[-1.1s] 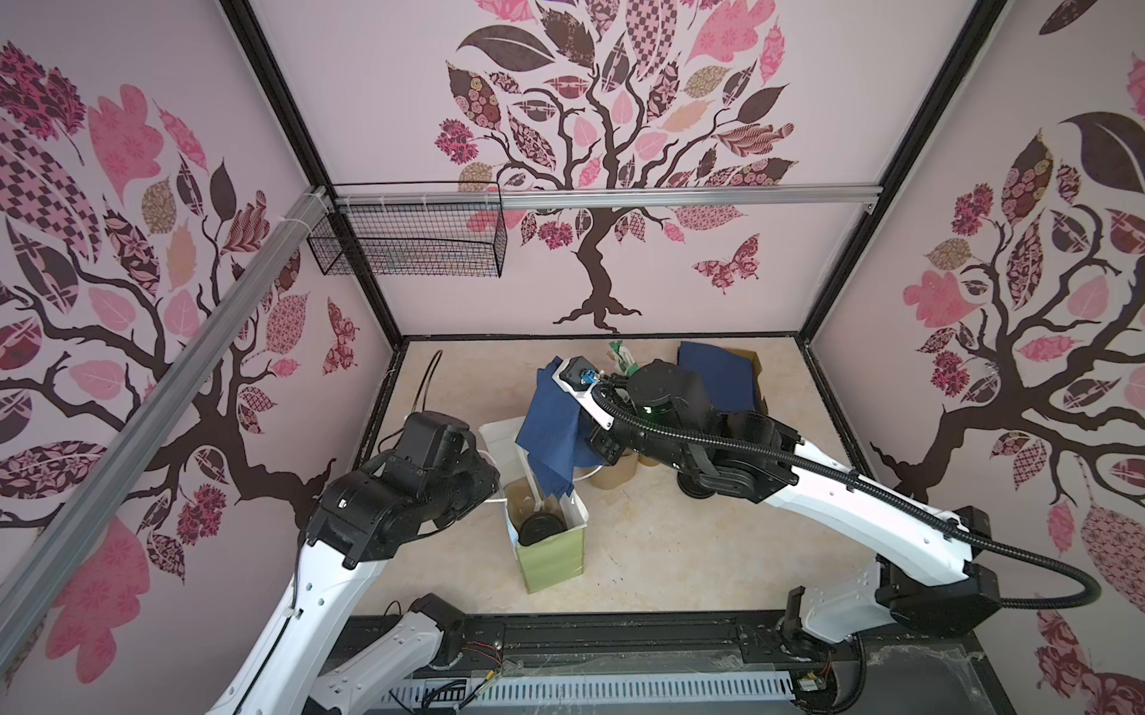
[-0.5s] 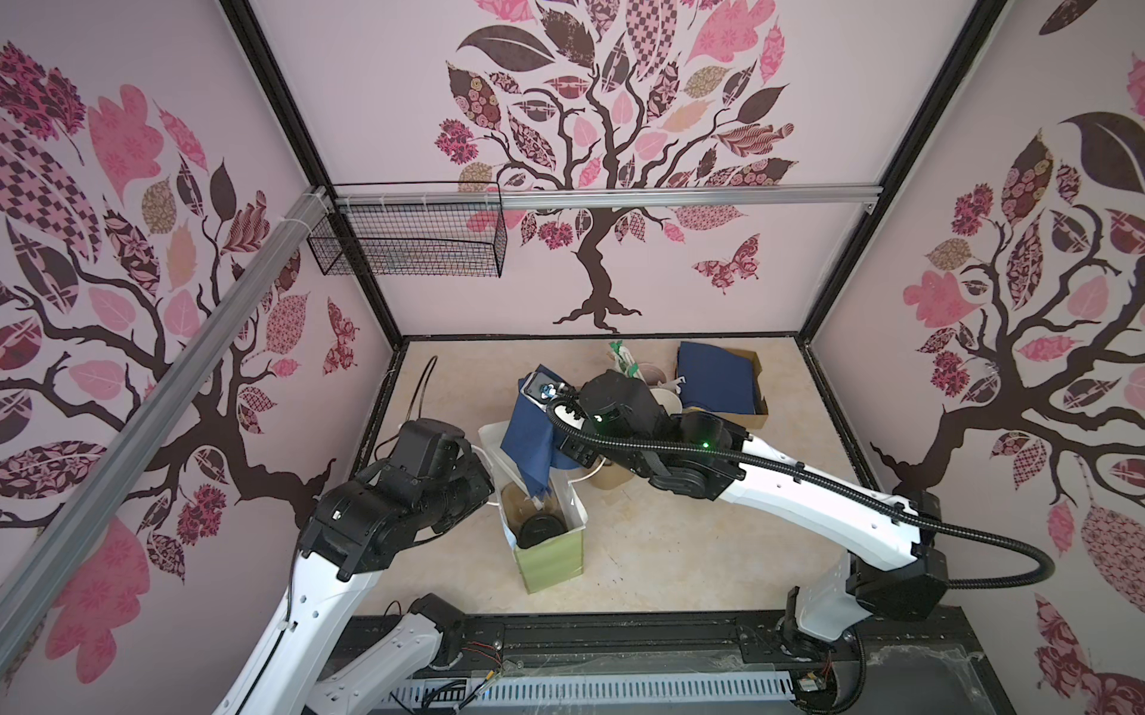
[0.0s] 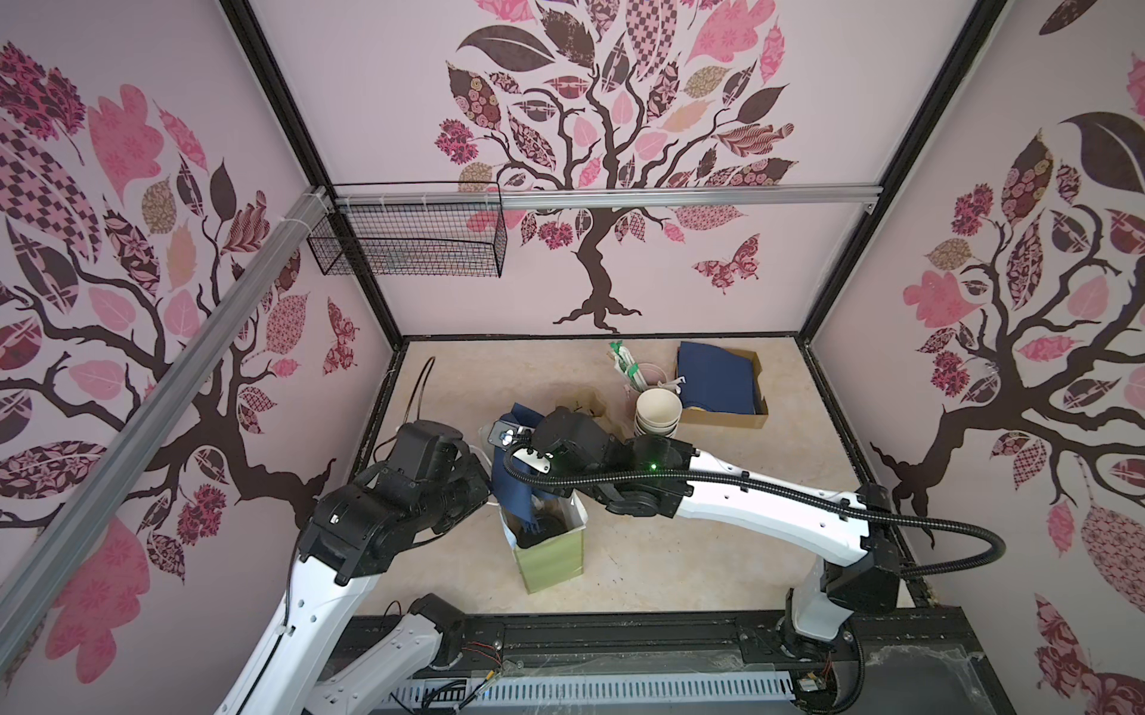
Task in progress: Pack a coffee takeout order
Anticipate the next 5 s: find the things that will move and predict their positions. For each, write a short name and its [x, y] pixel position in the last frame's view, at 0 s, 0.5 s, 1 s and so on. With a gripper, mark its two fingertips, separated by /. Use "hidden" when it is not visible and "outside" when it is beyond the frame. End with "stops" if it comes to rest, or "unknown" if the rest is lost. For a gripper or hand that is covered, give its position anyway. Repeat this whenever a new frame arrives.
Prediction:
navy blue napkin: [517, 468] [513, 486] [517, 504] [515, 501] [514, 499] [517, 499] stops
robot's right gripper: [532, 441]/[533, 440] [525, 458]/[526, 457] [531, 476]/[531, 475] [531, 478]/[533, 476] [511, 504]/[525, 474] [510, 514]/[520, 479] [503, 507]/[507, 487] [517, 479]/[518, 478] [524, 485]/[526, 480] [510, 493]/[523, 461] [545, 459]/[575, 441]

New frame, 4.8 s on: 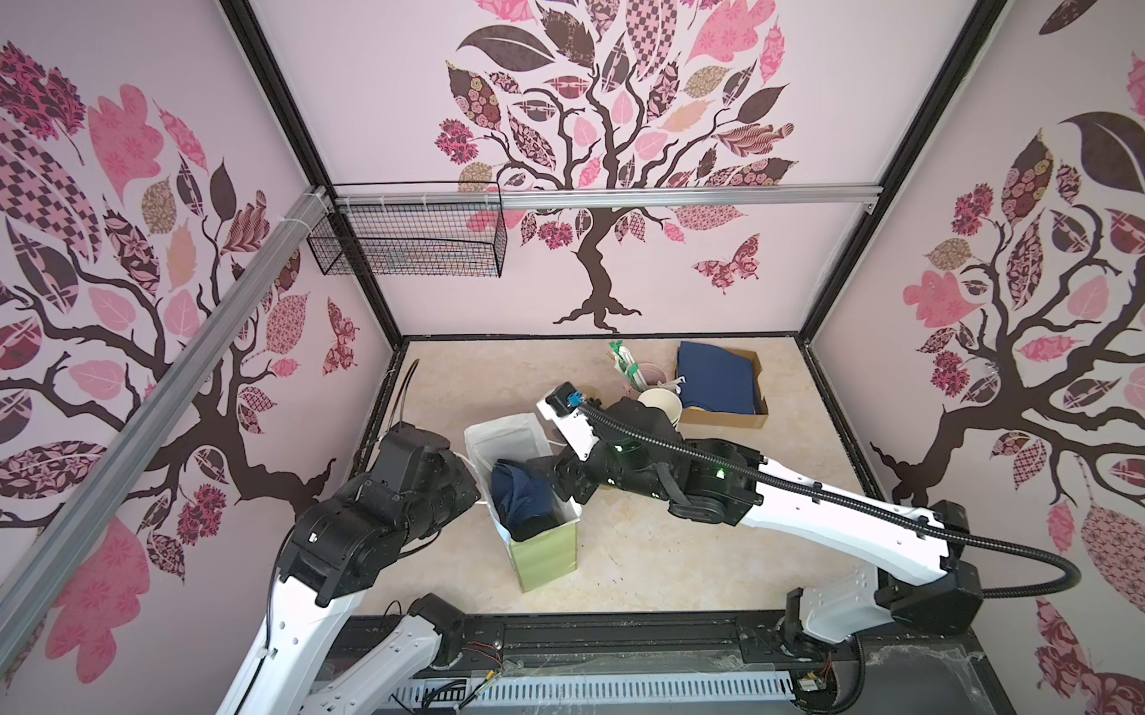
navy blue napkin: [521, 492] [521, 490] [517, 480] [515, 471] stops
green and white paper bag: [526, 499] [525, 498] [522, 486] [520, 477] stops
coffee cup with black lid: [535, 533] [535, 532] [531, 518] [528, 507] stops
robot's left gripper: [471, 482]/[473, 481] [472, 481]/[474, 480] [476, 455]/[478, 454] [477, 436]/[484, 432] [445, 442]/[487, 420] [380, 424]/[440, 393] [320, 393]/[377, 357] [324, 474]/[370, 439] [376, 472]/[419, 447] [404, 454]/[445, 435] [422, 444]/[463, 432]
robot's right gripper: [528, 462]/[553, 434] [547, 470]/[563, 463] [544, 452]/[545, 451] [540, 442]/[543, 441] [517, 440]/[562, 430] [538, 396]/[591, 383] [791, 341]/[847, 359] [804, 432]/[850, 457] [777, 414]/[818, 432] [758, 427]/[796, 441] [737, 429]/[777, 435]

